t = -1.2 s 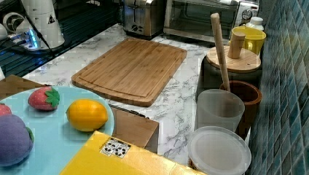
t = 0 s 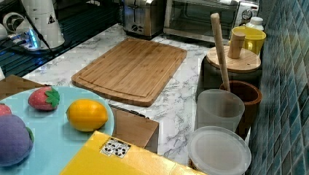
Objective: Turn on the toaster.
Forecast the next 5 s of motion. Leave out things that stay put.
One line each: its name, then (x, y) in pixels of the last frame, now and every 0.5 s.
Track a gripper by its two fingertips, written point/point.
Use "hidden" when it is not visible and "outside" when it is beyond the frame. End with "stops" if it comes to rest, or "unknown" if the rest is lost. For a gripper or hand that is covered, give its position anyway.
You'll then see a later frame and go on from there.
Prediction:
black toaster lever: (133, 7) (133, 7) (133, 7) (133, 7) (133, 7) (133, 7) (133, 7) (133, 9) (133, 13) (133, 16) (133, 18)
robot gripper: outside outside outside outside outside (130, 3)/(133, 4) (130, 4)/(133, 5) (130, 7)/(133, 8) (130, 10)/(133, 11) (130, 14)/(133, 15) (130, 15)/(133, 16)

